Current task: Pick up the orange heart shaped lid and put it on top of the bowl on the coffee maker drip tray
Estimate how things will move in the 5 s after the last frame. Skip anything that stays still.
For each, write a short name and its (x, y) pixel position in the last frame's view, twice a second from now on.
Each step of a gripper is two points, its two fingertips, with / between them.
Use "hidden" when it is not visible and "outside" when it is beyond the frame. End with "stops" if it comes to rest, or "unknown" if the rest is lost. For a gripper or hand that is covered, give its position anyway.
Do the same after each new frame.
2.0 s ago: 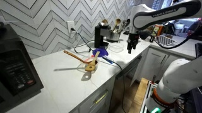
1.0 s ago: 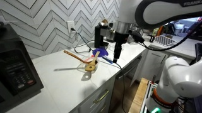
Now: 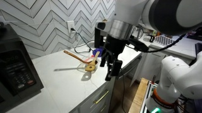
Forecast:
gripper: (102, 66)/(107, 79) (76, 87)/(81, 104) (63, 111)/outside (62, 112)/outside outside outside outside outside outside (62, 100)/(61, 102) (68, 73)/(67, 74)

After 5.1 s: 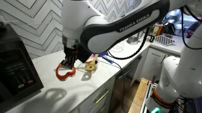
orange heart-shaped lid: (66, 72) (73, 62) (82, 50) (95, 40) (104, 39) (106, 40) (107, 42) (108, 43) (106, 42) stops
gripper: (72, 66)/(71, 68) (83, 59)/(81, 59) (88, 49)/(86, 49) (101, 40)/(100, 40) (111, 41)/(110, 41) (114, 43)/(112, 42) (116, 47)/(115, 47) (113, 45)/(112, 45) (110, 44)/(110, 44) (110, 43)/(109, 43) (110, 41)/(109, 41)

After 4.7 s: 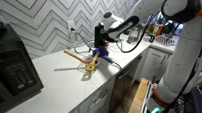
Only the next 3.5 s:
gripper: (110, 42)/(109, 41) (110, 41)/(109, 41) (109, 42)/(108, 42) (109, 43)/(108, 43) (108, 42)/(107, 42) (108, 42)/(107, 42) (109, 43)/(104, 41) (110, 42)/(103, 40)

